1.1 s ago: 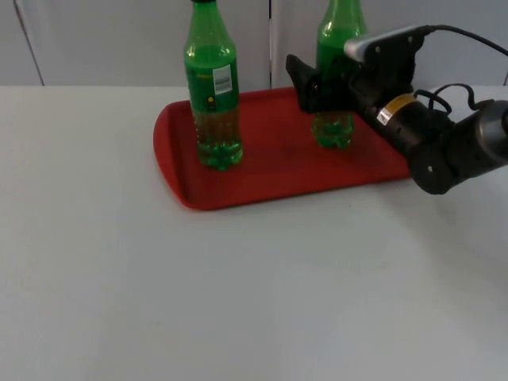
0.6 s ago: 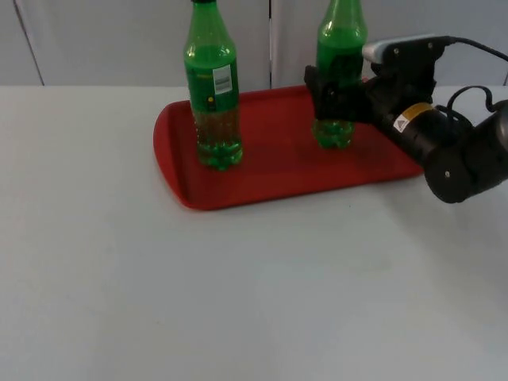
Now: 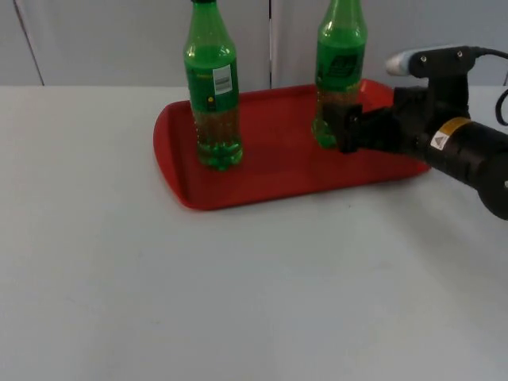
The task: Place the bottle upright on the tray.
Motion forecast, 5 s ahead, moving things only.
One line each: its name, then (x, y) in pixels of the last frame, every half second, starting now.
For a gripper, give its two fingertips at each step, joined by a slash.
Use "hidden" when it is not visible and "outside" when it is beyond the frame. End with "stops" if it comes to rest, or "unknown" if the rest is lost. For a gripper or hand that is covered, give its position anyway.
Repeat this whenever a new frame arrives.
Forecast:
robot's right gripper: (334, 108)/(388, 98) (363, 125)/(421, 112) (353, 115)/(417, 95) (394, 96)/(466, 81) (469, 88)/outside outside outside outside outside outside outside

